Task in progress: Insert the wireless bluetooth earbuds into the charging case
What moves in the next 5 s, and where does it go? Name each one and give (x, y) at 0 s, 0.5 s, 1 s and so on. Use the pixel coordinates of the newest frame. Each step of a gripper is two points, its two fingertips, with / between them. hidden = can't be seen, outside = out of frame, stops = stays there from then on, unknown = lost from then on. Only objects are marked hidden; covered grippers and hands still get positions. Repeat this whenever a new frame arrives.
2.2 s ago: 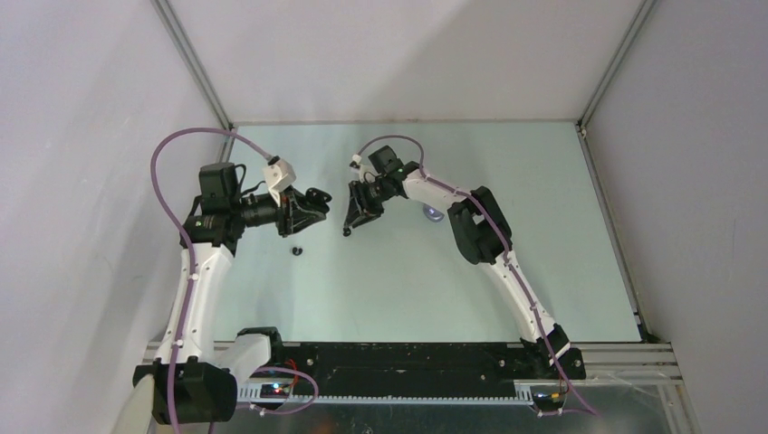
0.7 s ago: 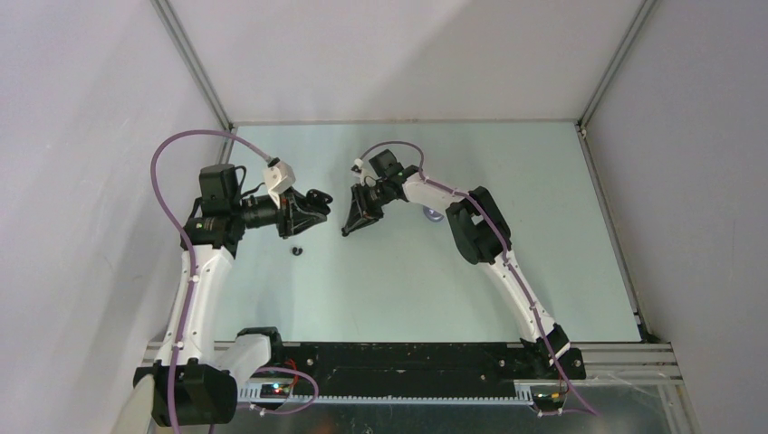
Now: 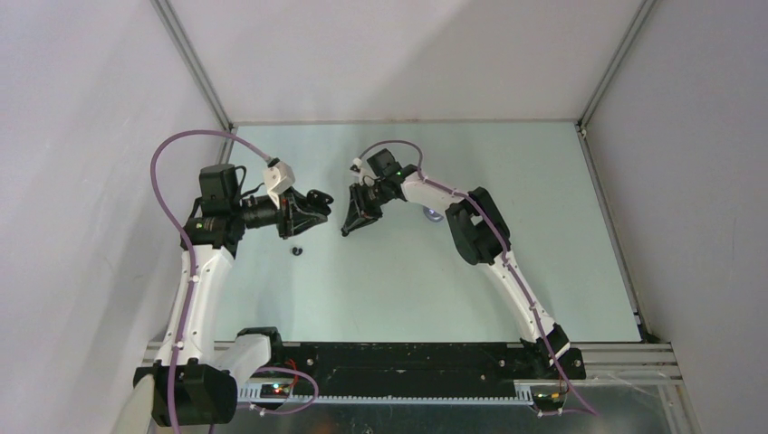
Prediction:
robot's right gripper: (345, 230)/(349, 230) (346, 231)/(348, 231) (341, 230)/(341, 230) (337, 230)/(339, 230) (340, 232)/(347, 229) (342, 230)/(348, 225) (351, 208)/(357, 205) (349, 213)/(354, 210) stops

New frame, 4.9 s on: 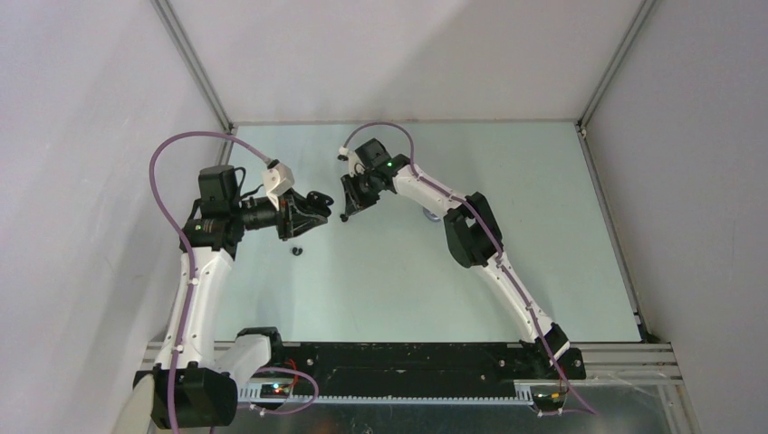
black charging case: (318, 204) (318, 204) (318, 204) (318, 204) (320, 204) (351, 225) (371, 246) (376, 256) stops
black earbud: (343, 217) (342, 218) (342, 220) (342, 221) (353, 211) (403, 183) (401, 217) (387, 246) (386, 254) stops
robot's left gripper: (324, 210)/(327, 218) (324, 210)/(327, 218) (324, 210)/(327, 218) (324, 210)/(327, 217) (325, 211)/(328, 219) (355, 233)/(356, 241) (370, 259)/(367, 266) (377, 268)/(373, 275) (380, 259)/(378, 267) stops
robot's right gripper: (347, 216)/(351, 214) (344, 216)/(350, 214) (343, 220)/(346, 218) (343, 220)/(345, 220) (355, 210)/(356, 210) (410, 176)/(411, 176) (403, 224)/(403, 223) (386, 250)/(386, 248) stops

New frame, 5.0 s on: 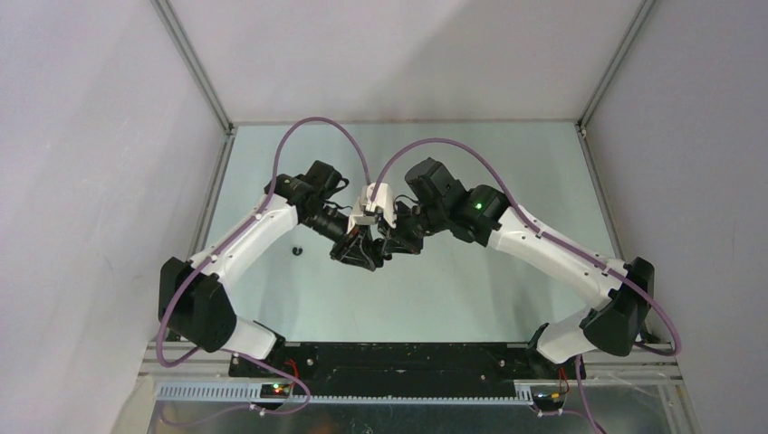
black earbud: (386, 255) (386, 255) (386, 255) (386, 254) (386, 253) (386, 252) (384, 249) (383, 247) (382, 246) (381, 245) (381, 240)
robot's left gripper: (379, 261)/(377, 268) (379, 261)/(376, 268) (379, 261)/(376, 268) (380, 259)/(378, 266) (380, 258)/(379, 266) (380, 258)/(378, 265) (379, 258)/(377, 265) (381, 256)/(380, 263) (382, 251)/(381, 258) stops

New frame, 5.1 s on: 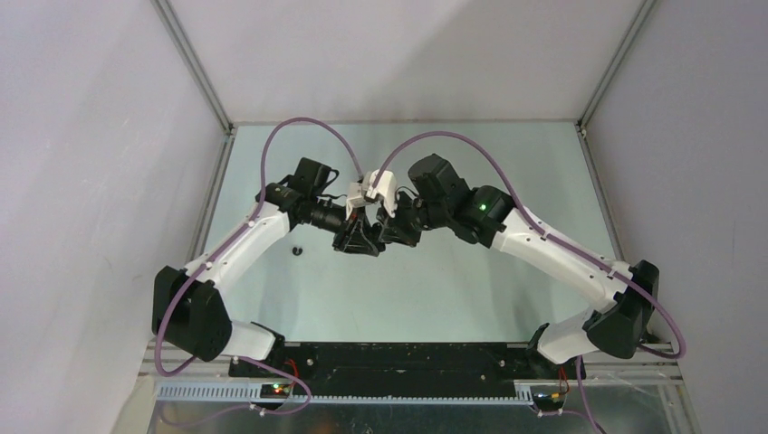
black charging case: (377, 236) (377, 236) (377, 239) (376, 243) (375, 245) (374, 246) (374, 249) (373, 252) stops
robot's left gripper: (380, 246)/(380, 253) (381, 246)/(380, 252) (379, 247)/(379, 254) (379, 250)/(378, 257) (379, 253)/(378, 260) (378, 254)/(378, 261) (378, 256)/(377, 263) (377, 260)/(375, 267) stops
robot's right gripper: (379, 237)/(380, 236) (380, 236)/(380, 235) (378, 238)/(379, 237) (377, 241)/(377, 240) (378, 244)/(378, 243) (377, 248)/(378, 244) (378, 246)/(378, 244) (376, 248)/(376, 247) (374, 251)/(375, 251) stops

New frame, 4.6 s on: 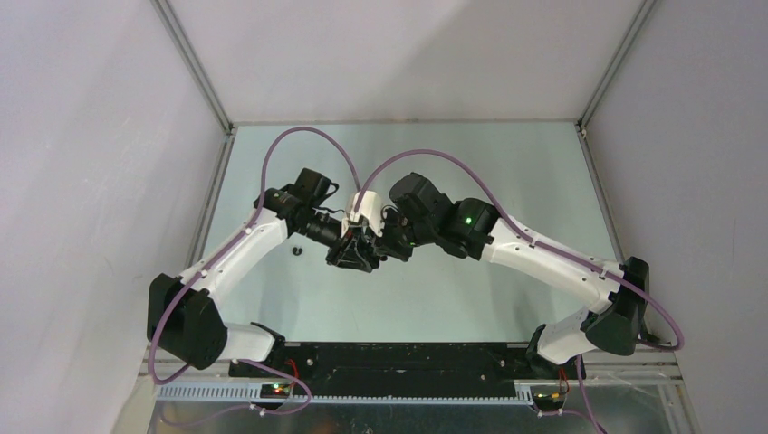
black charging case: (372, 255) (371, 257) (370, 257) (360, 238) (338, 218) (334, 240) (332, 257) stops
robot's left gripper: (375, 263)/(374, 270) (376, 263)/(374, 270) (375, 266)/(373, 273) (375, 255)/(373, 263) (343, 217)/(344, 226) (333, 247)/(335, 255) (337, 264)/(336, 271) stops
robot's right gripper: (374, 252)/(374, 251) (373, 255)/(373, 252) (369, 263)/(371, 251) (384, 257)/(388, 217) (389, 224)/(397, 187) (360, 241)/(360, 212) (339, 262)/(337, 234) (332, 265)/(334, 238) (332, 264)/(335, 237) (344, 249)/(349, 222) (339, 251)/(342, 222)

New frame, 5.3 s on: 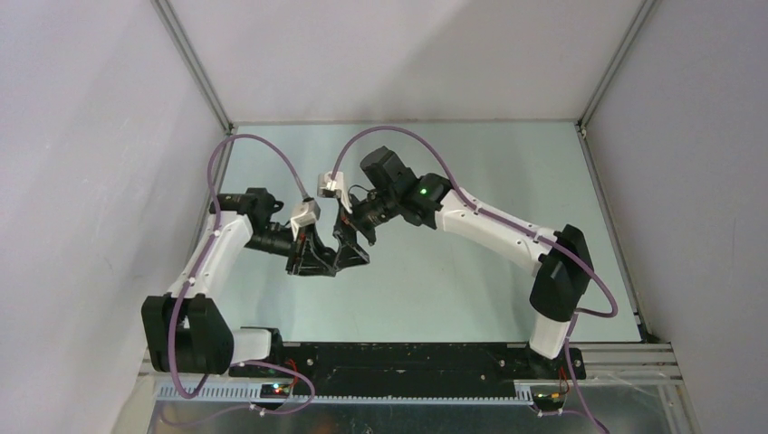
black charging case: (329, 258) (331, 259) (332, 257) (334, 256) (336, 254) (328, 249) (315, 243) (309, 239) stops
robot's left gripper: (337, 265)/(336, 272) (337, 266)/(336, 273) (338, 264)/(337, 271) (338, 266)/(337, 272) (338, 266)/(337, 272) (335, 261)/(335, 267) (317, 250)/(318, 257) (312, 248)/(313, 254) stops
robot's right gripper: (334, 266)/(334, 236) (331, 263)/(336, 233) (334, 260)/(339, 231) (342, 249)/(348, 219) (344, 253)/(349, 224) (353, 215)/(361, 190) (322, 227)/(336, 217) (293, 248)/(308, 234) (289, 252)/(297, 242) (292, 253)/(294, 250) (325, 246)/(327, 243)

